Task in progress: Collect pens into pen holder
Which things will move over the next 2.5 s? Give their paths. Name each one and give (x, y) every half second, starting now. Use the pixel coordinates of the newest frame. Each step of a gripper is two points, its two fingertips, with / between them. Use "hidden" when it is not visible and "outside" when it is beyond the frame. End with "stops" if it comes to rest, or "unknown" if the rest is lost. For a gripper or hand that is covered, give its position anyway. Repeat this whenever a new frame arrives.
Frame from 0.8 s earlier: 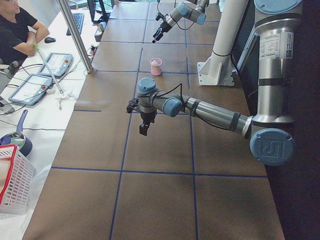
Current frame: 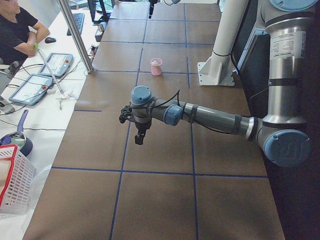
robot's left gripper: (142, 144)/(148, 130) (142, 161)/(149, 145) (147, 175)/(152, 157) (150, 176)/(154, 159) stops
robot's right gripper: (150, 18)/(150, 14) (156, 7)/(155, 4) (162, 4)/(161, 1) (166, 7)/(164, 3) stops

